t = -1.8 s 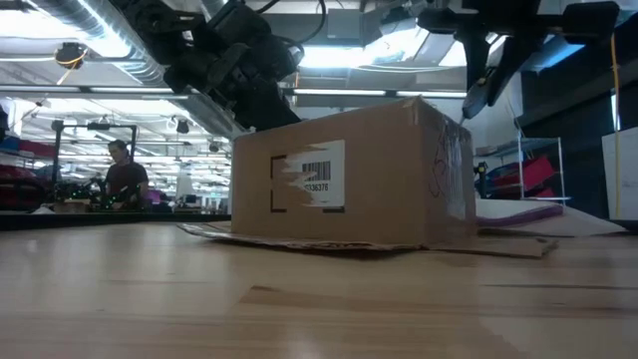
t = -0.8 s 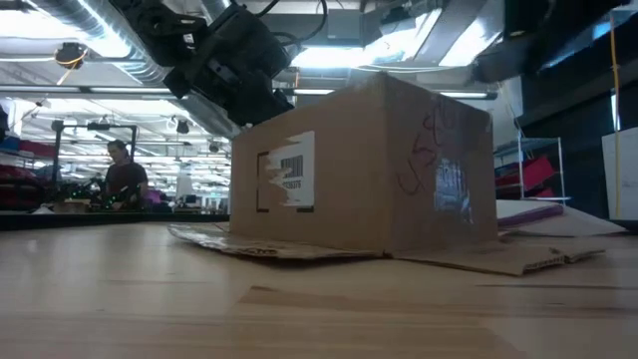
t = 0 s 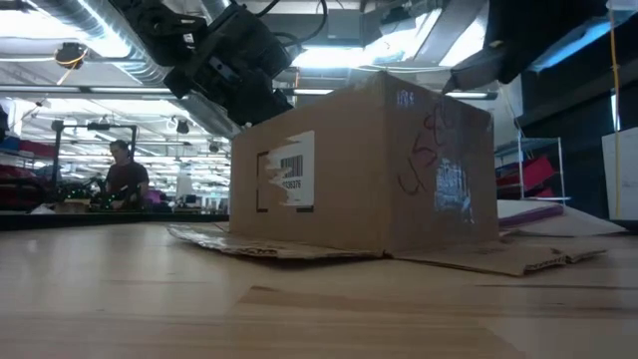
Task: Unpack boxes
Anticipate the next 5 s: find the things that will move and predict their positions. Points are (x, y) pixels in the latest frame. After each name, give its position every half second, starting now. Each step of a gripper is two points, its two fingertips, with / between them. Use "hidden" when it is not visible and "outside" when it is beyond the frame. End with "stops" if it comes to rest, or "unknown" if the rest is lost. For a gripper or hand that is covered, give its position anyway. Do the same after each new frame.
gray utility knife: (516, 52) (519, 51) (520, 51) (526, 54) (528, 56) (524, 58) (516, 60) (510, 61) (508, 66) (509, 73) (508, 77)
robot's right gripper: (501, 81)/(491, 77) (504, 77)/(493, 73) (510, 77)/(499, 74) (507, 80)/(497, 77) (508, 83)/(498, 79) (503, 85)/(493, 81) (491, 90)/(482, 85) (482, 88)/(473, 84) (484, 92)/(474, 87) (493, 98)/(484, 94) (496, 100)/(487, 96)

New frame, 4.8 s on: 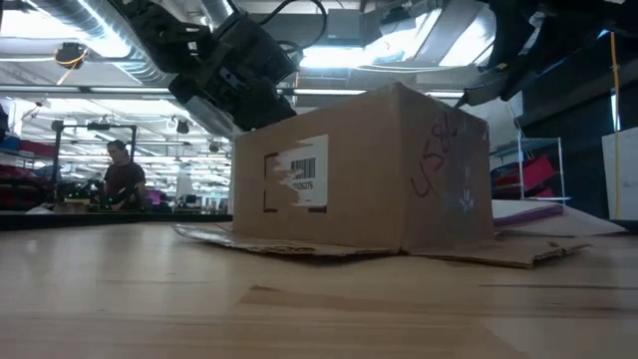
brown cardboard box: (363, 176) (362, 176) (362, 176) (361, 177) (360, 177) (359, 177) (359, 177) (360, 177) (366, 176) (376, 173) (375, 173)
gray utility knife: (509, 76) (507, 80) (506, 82) (507, 85) (509, 88) (511, 89) (513, 91) (544, 76) (550, 53) (541, 28) (520, 42)
robot's left gripper: (302, 151)/(302, 151) (302, 152)/(302, 152) (302, 152)/(302, 152) (303, 152)/(303, 152) (304, 150)/(304, 150) (305, 150)/(305, 150) (303, 149)/(303, 149) (306, 148)/(306, 148) (312, 141)/(312, 141) (321, 52)/(321, 52) (299, 124)/(299, 124)
robot's right gripper: (498, 99)/(488, 95) (494, 104)/(485, 99) (495, 104)/(486, 99) (498, 106)/(490, 101) (500, 109)/(492, 104) (504, 109)/(496, 105) (504, 108)/(497, 103) (513, 101)/(505, 98) (500, 56)/(499, 60) (439, 40)/(441, 47) (448, 38)/(442, 52)

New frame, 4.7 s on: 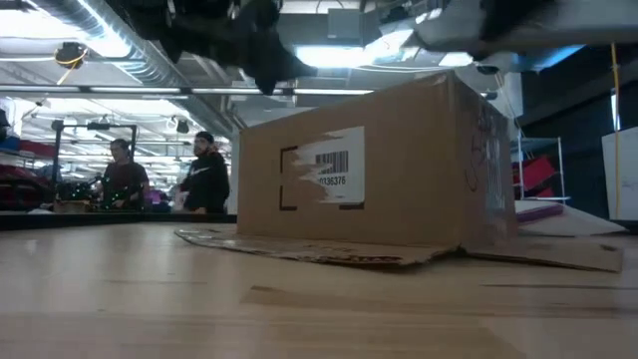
brown cardboard box: (379, 173) (373, 174) (371, 173) (374, 170) (376, 166) (359, 146) (367, 165) (364, 173) (366, 174) (371, 175) (387, 175)
gray utility knife: (538, 20) (510, 54) (504, 81) (531, 100) (558, 118) (553, 123) (474, 133) (478, 60) (460, 14) (464, 25) (468, 25)
robot's left gripper: (317, 71)/(317, 71) (310, 140)/(310, 140) (354, 156)/(354, 156) (286, 194)/(286, 194) (258, 160)/(258, 160) (261, 134)/(261, 134) (233, 107)/(233, 107) (227, 96)/(227, 96) (284, 47)/(284, 47) (304, 101)/(304, 101) (312, 106)/(312, 106)
robot's right gripper: (478, 46)/(475, 56) (429, 56)/(424, 70) (403, 96)/(401, 106) (450, 165)/(450, 167) (511, 166)/(510, 166) (523, 146)/(523, 145) (438, 151)/(440, 149) (452, 92)/(452, 91) (465, 10)/(463, 17) (446, 56)/(443, 59) (462, 45)/(458, 50)

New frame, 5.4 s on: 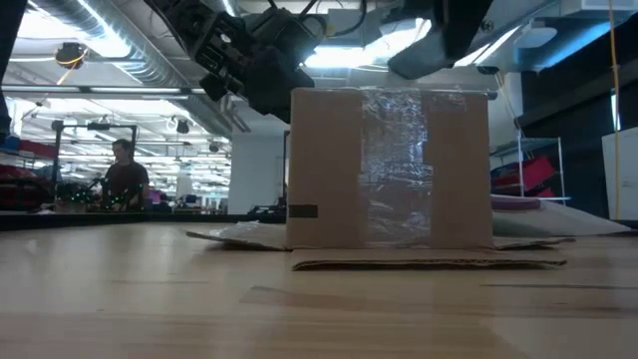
brown cardboard box: (390, 175) (394, 176) (394, 177) (393, 177) (393, 177) (392, 177) (392, 177) (393, 177) (390, 178) (380, 180) (370, 179)
gray utility knife: (466, 28) (486, 40) (487, 42) (488, 40) (490, 37) (492, 33) (480, 34) (487, 48) (490, 58) (495, 67) (496, 60)
robot's right gripper: (454, 63)/(449, 68) (485, 75)/(479, 78) (480, 78)/(473, 80) (477, 79)/(469, 81) (475, 78)/(468, 81) (484, 62)/(476, 64) (473, 62)/(465, 65) (486, 82)/(477, 85) (495, 85)/(486, 86) (496, 89)/(487, 90) (501, 83)/(492, 84)

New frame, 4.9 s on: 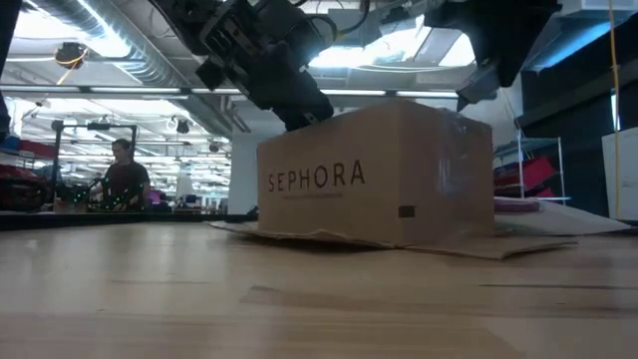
brown cardboard box: (377, 179) (352, 177) (352, 177) (352, 177) (352, 177) (352, 177) (352, 176) (355, 176) (357, 176) (361, 175) (371, 173)
gray utility knife: (495, 68) (496, 37) (484, 41) (483, 47) (481, 53) (479, 62) (478, 70) (480, 71) (482, 72) (489, 77) (519, 96)
robot's left gripper: (317, 111)/(317, 111) (341, 67)/(341, 67) (334, 121)/(334, 121) (333, 124)/(333, 124) stops
robot's right gripper: (501, 88)/(493, 89) (490, 60)/(482, 62) (485, 61)/(474, 61) (476, 102)/(466, 101) (479, 77)/(469, 77) (476, 82)/(466, 82) (479, 93)/(469, 93) (481, 94)/(471, 94) (481, 97)/(471, 97) (482, 91)/(471, 93) (462, 74)/(452, 76)

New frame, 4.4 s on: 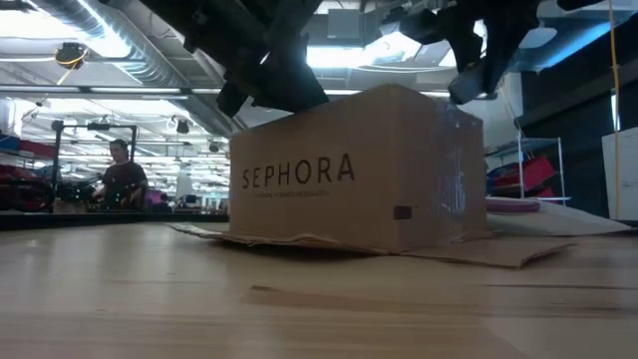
brown cardboard box: (359, 176) (369, 174) (379, 172) (390, 170) (390, 170) (390, 170) (390, 170) (390, 170) (386, 170) (383, 170) (388, 174)
gray utility knife: (483, 73) (513, 92) (543, 111) (572, 131) (585, 172) (598, 213) (603, 225) (604, 230) stops
robot's left gripper: (331, 128)/(331, 128) (330, 128)/(330, 128) (332, 123)/(332, 123) (344, 91)/(344, 91) (364, 61)/(364, 61) (364, 61)/(364, 61) (364, 62)/(364, 62) (358, 31)/(358, 31) (318, 116)/(318, 116) (309, 136)/(309, 136) (310, 134)/(310, 134)
robot's right gripper: (484, 93)/(473, 94) (474, 81)/(463, 83) (439, 3)/(434, 7) (535, 145)/(536, 148) (571, 206)/(572, 208) (600, 237)/(599, 239) (595, 231)/(594, 237) (516, 88)/(510, 104) (393, 44)/(395, 57) (334, 115)/(342, 113) (364, 139)/(375, 131)

